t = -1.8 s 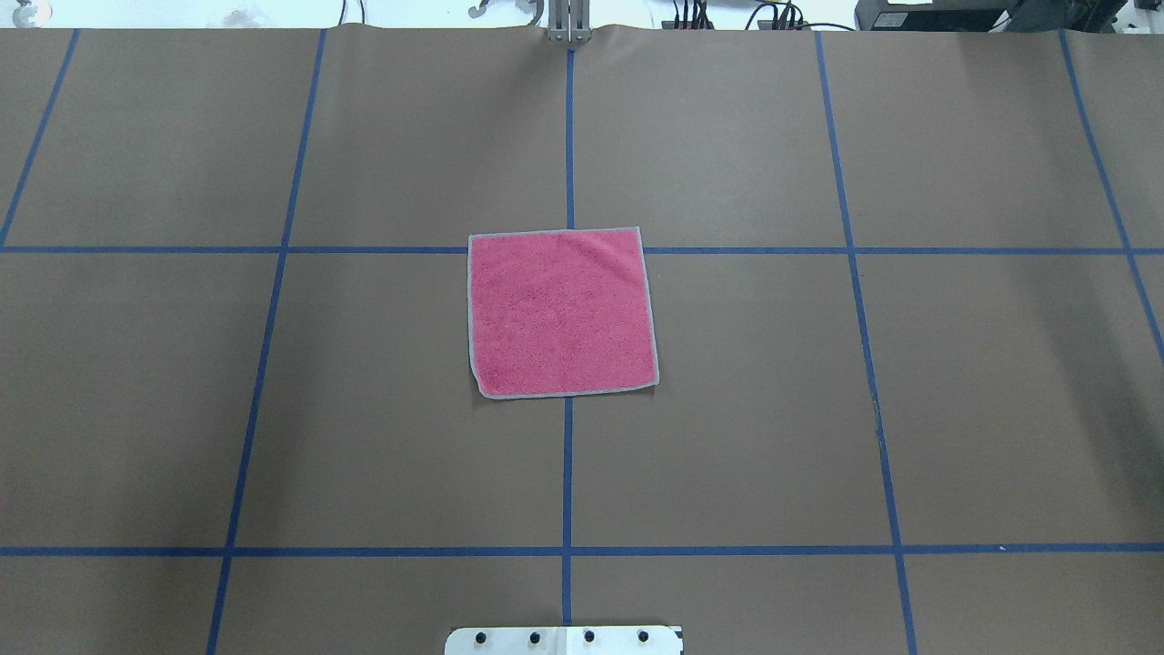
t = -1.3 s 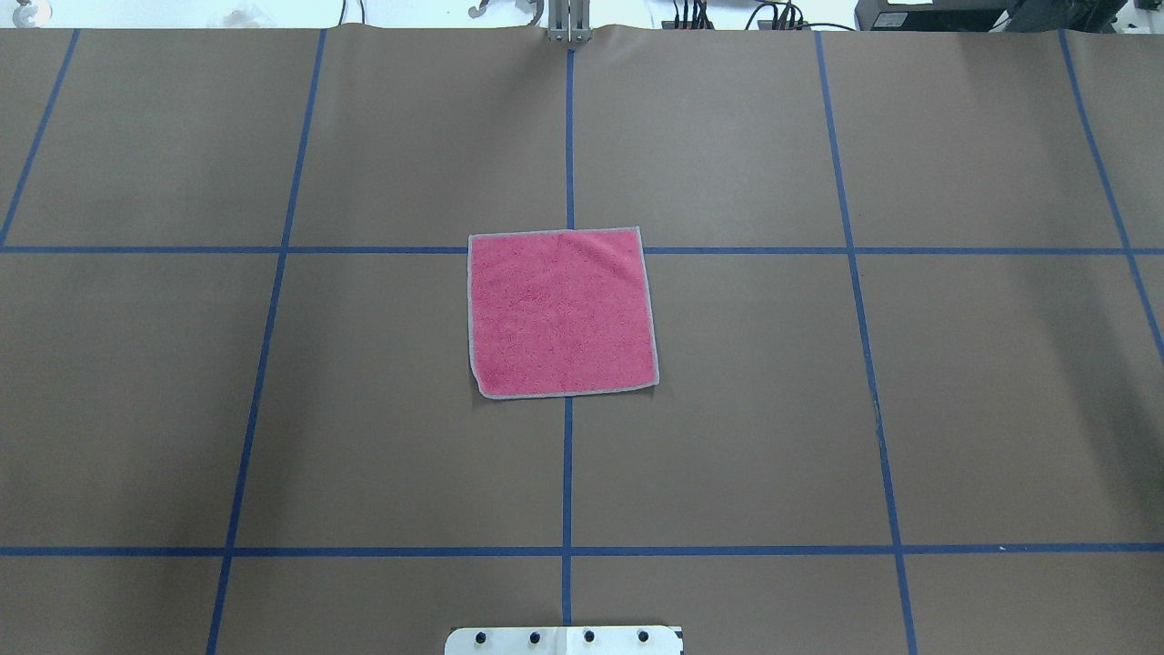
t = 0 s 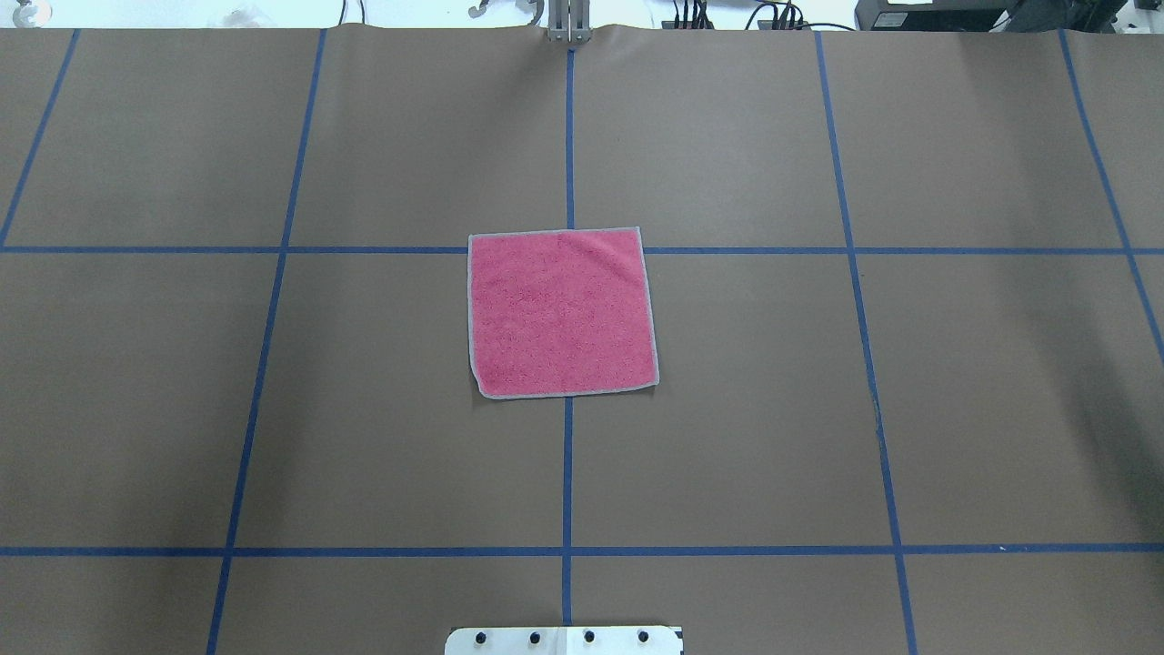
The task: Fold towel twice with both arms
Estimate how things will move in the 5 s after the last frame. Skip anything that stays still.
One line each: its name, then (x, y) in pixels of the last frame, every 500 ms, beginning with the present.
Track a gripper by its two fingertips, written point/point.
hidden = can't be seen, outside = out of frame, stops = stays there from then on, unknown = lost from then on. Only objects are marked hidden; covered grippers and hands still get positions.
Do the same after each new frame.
robot's left gripper: outside outside outside outside outside outside/(11, 248) (61, 261)/(130, 246) (148, 284)/(217, 262) (173, 285)/(241, 262) stops
robot's right gripper: outside (1067, 282)/(1125, 276) (925, 289)/(988, 294) (751, 316)/(819, 333) (661, 350)/(726, 378) (633, 358)/(693, 391) (621, 362)/(668, 389) (617, 361)/(673, 394) (631, 368)/(659, 388) stops

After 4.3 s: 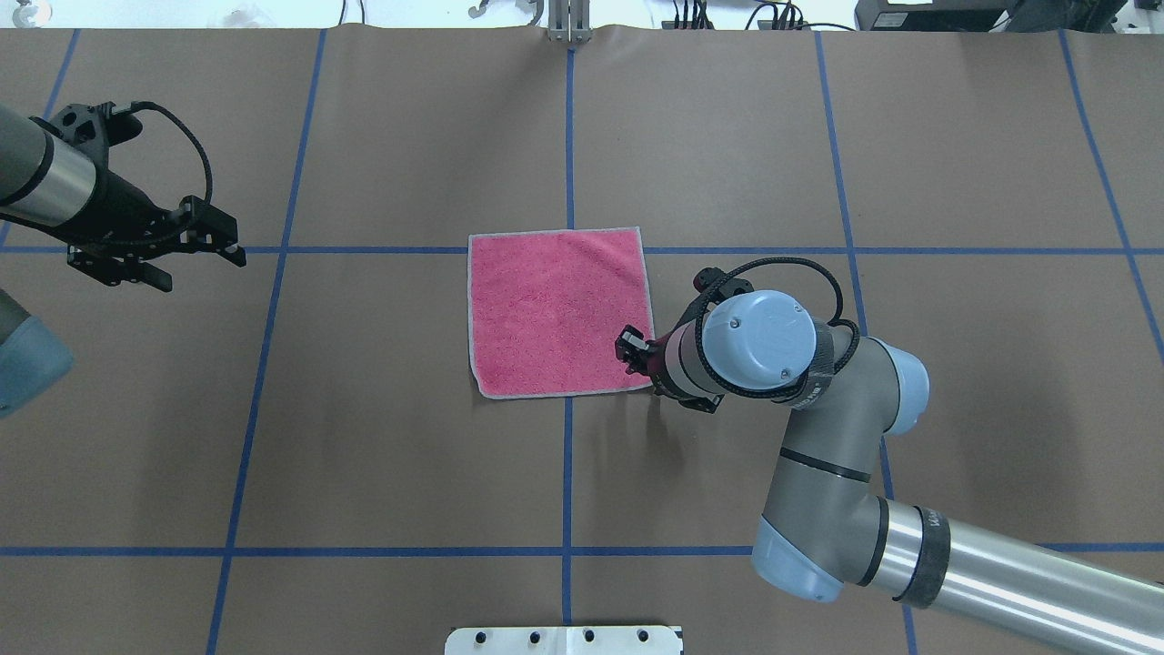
pink and grey towel: (562, 313) (562, 313) (562, 313) (562, 313) (562, 313) (562, 313) (562, 313) (569, 321) (577, 333) (588, 349) (596, 357)
robot's left gripper: (174, 285)/(242, 262) (173, 285)/(242, 262) (174, 286)/(242, 263) (174, 286)/(242, 263) (174, 285)/(242, 263) (175, 285)/(243, 262) (181, 282)/(249, 257) (212, 281)/(280, 255) (318, 312)/(384, 285) (393, 358)/(457, 330) (441, 405)/(505, 376)
robot's right gripper: (632, 368)/(659, 387) (636, 364)/(664, 384) (638, 367)/(662, 384) (639, 368)/(658, 382) (641, 369)/(656, 380) (646, 373)/(652, 377) (651, 373)/(651, 373) (665, 377)/(666, 378) (666, 396)/(667, 396) (685, 418)/(685, 418) (687, 427)/(687, 428)

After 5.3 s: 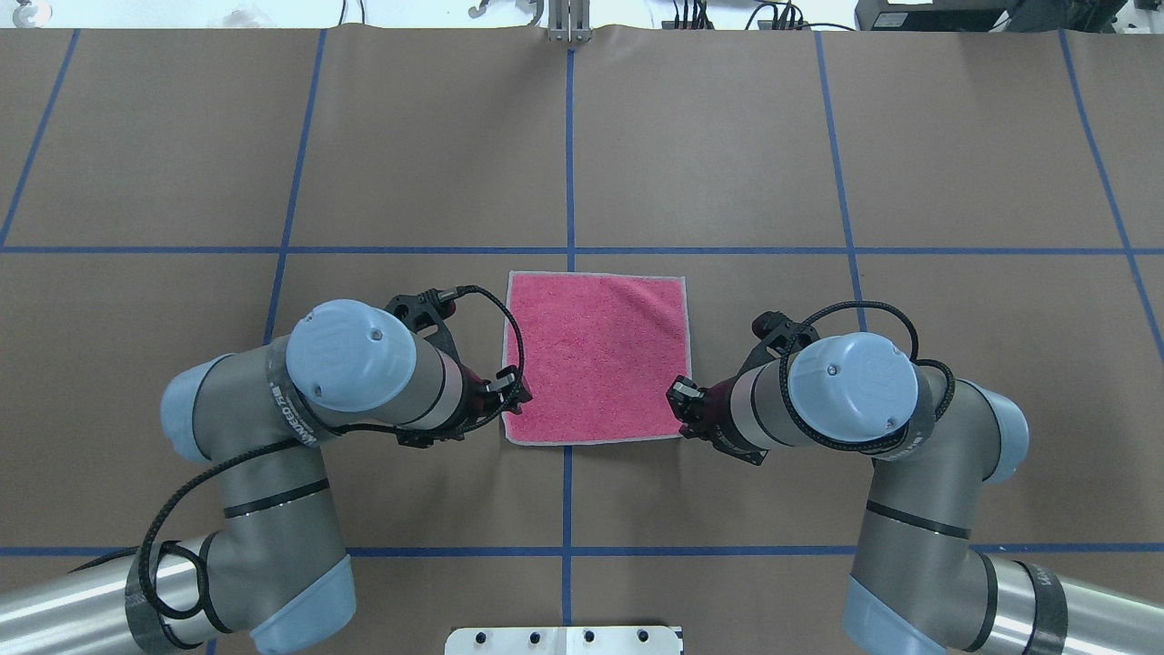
robot's left gripper: (462, 432)/(518, 408) (482, 459)/(520, 442) (481, 458)/(517, 442) (481, 455)/(514, 441) (484, 455)/(512, 443) (488, 449)/(514, 438) (495, 446)/(516, 437) (502, 446)/(513, 442) (510, 445)/(511, 445) (517, 444)/(517, 443) (522, 447)/(522, 446)

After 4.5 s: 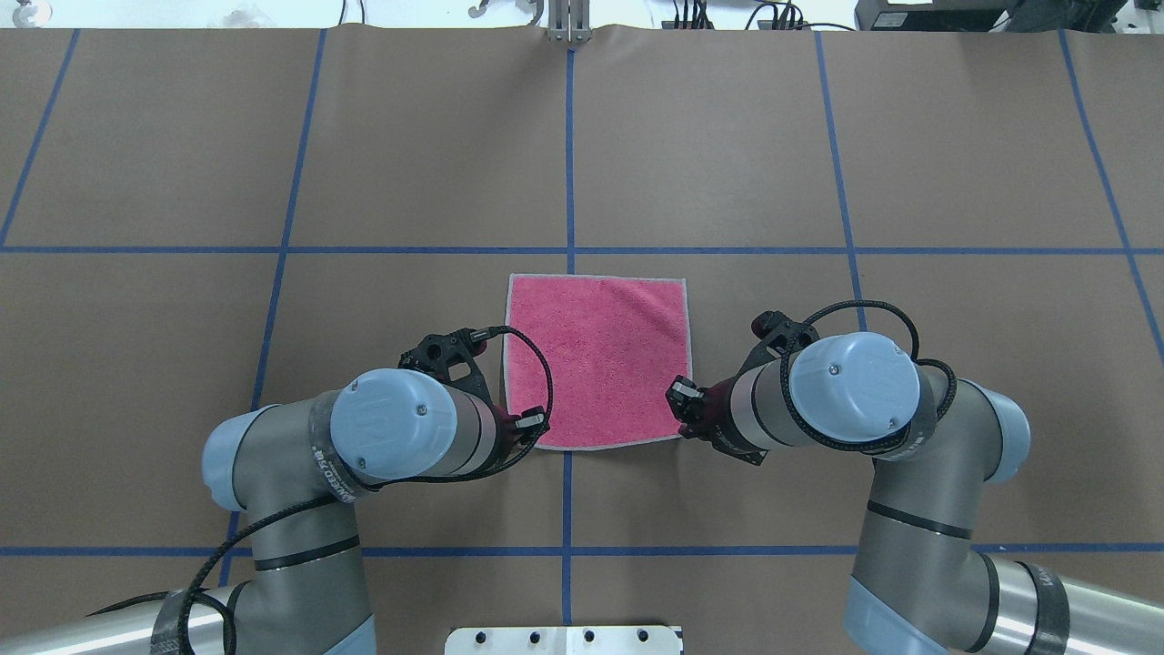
pink and grey towel: (597, 362) (599, 370) (602, 376) (602, 364) (602, 353) (601, 344) (600, 338) stops
robot's left gripper: (516, 443)/(517, 443) (522, 446)/(522, 446) (524, 451)/(525, 450) (522, 422)/(523, 421) (515, 378)/(515, 378) (525, 347)/(525, 346) (517, 324)/(518, 323) (520, 307)/(520, 307) (517, 306)/(518, 305) (518, 302)/(519, 302) (507, 291)/(527, 279)
robot's right gripper: (686, 429)/(686, 429) (689, 437)/(690, 437) (690, 442)/(691, 442) (689, 422)/(689, 422) (686, 370)/(687, 370) (686, 337)/(687, 338) (680, 320)/(680, 321) (681, 310)/(682, 310) (684, 309)/(685, 310) (675, 300)/(690, 312) (664, 282)/(700, 313)

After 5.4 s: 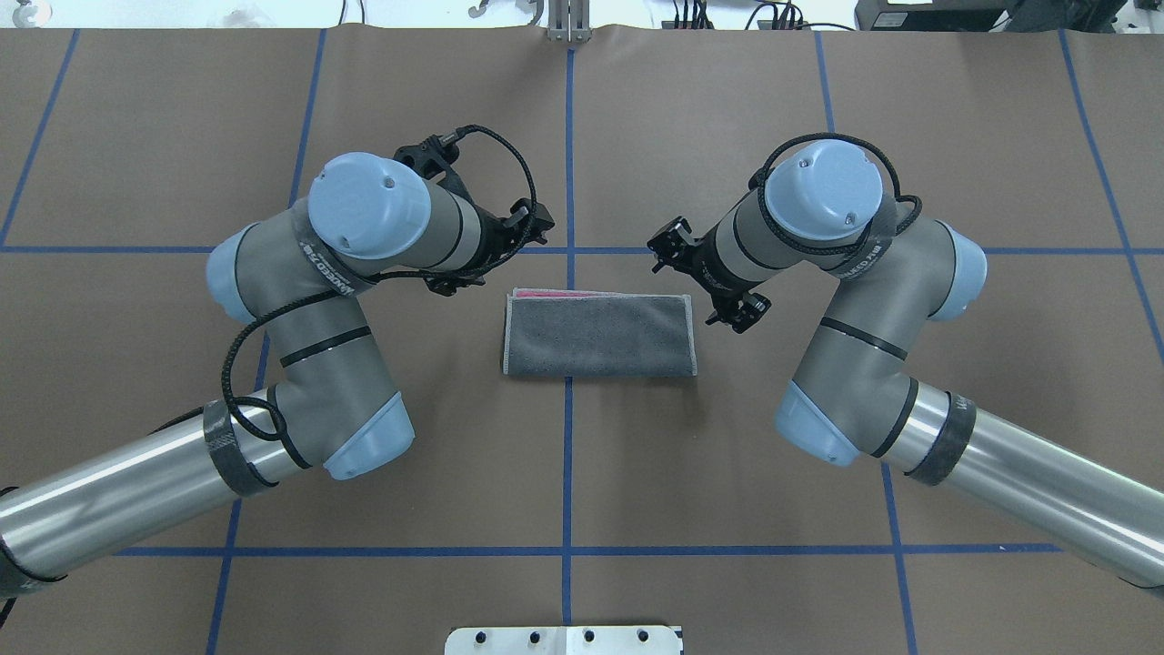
pink and grey towel: (600, 335) (600, 335) (600, 335) (600, 335) (600, 335) (600, 335) (599, 336) (593, 340) (585, 355) (579, 378) (573, 401)
robot's left gripper: (485, 275)/(538, 240) (466, 261)/(523, 221) (465, 260)/(522, 221) (466, 265)/(523, 225) (467, 268)/(524, 228) stops
robot's right gripper: (660, 271)/(709, 318) (663, 292)/(694, 347) (663, 332)/(684, 375) (671, 340)/(690, 378) (676, 349)/(695, 386) (679, 357)/(696, 389) (685, 373)/(685, 374) (677, 378)/(678, 379) (659, 410)/(659, 410) (626, 445)/(626, 446) (595, 475)/(596, 476)

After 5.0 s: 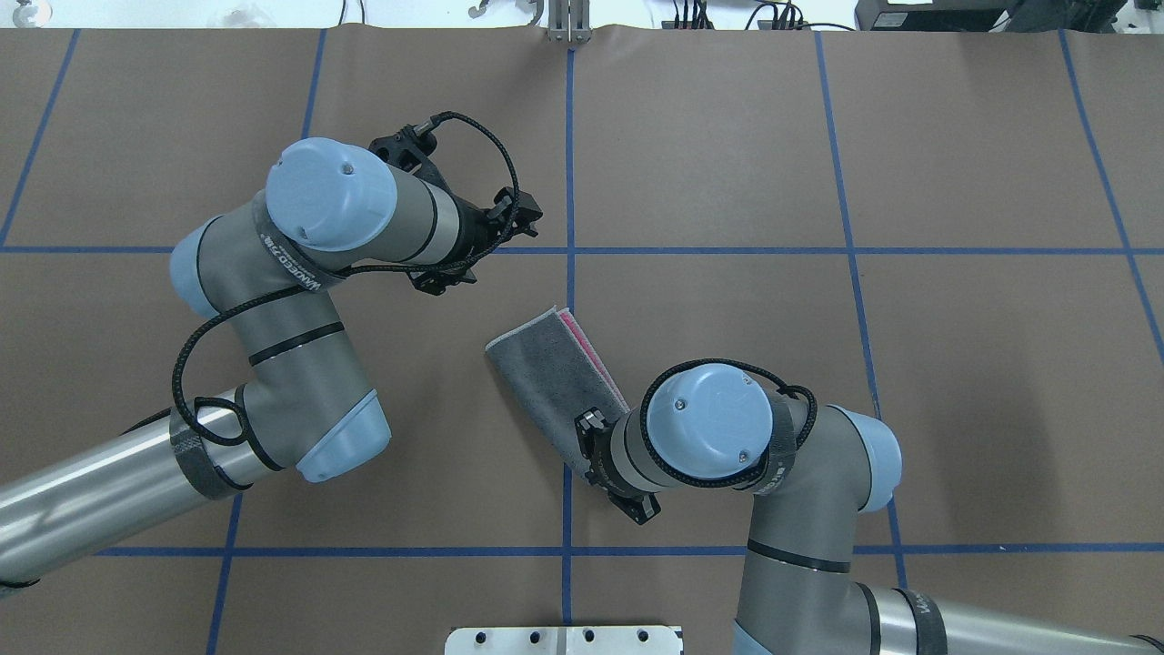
pink and grey towel: (573, 402) (568, 417) (560, 431) stops
robot's left gripper: (474, 273)/(531, 231) (475, 273)/(532, 232) (475, 274)/(532, 232) (449, 312)/(506, 270) (463, 405)/(515, 355) (496, 505)/(549, 454) (508, 537)/(560, 491) (524, 535)/(564, 500) (531, 532)/(565, 502) (538, 528)/(568, 503) (557, 515)/(558, 515)
robot's right gripper: (595, 475)/(595, 476) (583, 488)/(583, 489) (566, 498)/(568, 500) (564, 460)/(592, 506) (620, 353)/(658, 418) (666, 303)/(713, 360) (684, 298)/(732, 351) (689, 300)/(737, 353) stops

